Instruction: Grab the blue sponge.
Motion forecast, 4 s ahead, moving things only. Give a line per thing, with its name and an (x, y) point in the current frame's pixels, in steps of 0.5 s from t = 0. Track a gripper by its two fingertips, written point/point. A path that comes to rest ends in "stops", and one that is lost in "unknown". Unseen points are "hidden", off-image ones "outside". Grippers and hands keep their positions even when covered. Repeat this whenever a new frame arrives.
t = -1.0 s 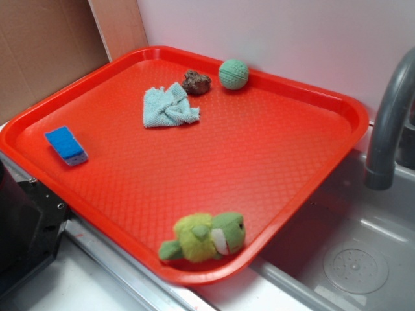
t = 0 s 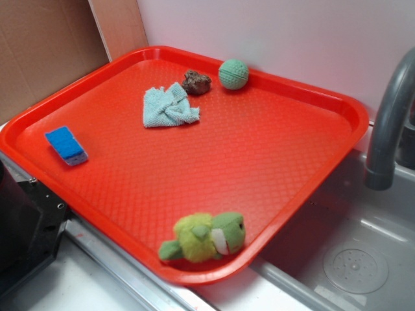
blue sponge: (67, 146) (67, 146) (67, 146) (67, 146) (67, 146) (67, 146) (67, 131) (67, 112) (48, 38)
robot's right gripper: outside/(31, 10) (14, 47)/(55, 31) (23, 99)/(68, 73) (35, 136)/(82, 115) (52, 148)/(94, 129) (52, 148)/(94, 128) (65, 158)/(107, 142) (77, 135)/(107, 129) (76, 51)/(98, 53)

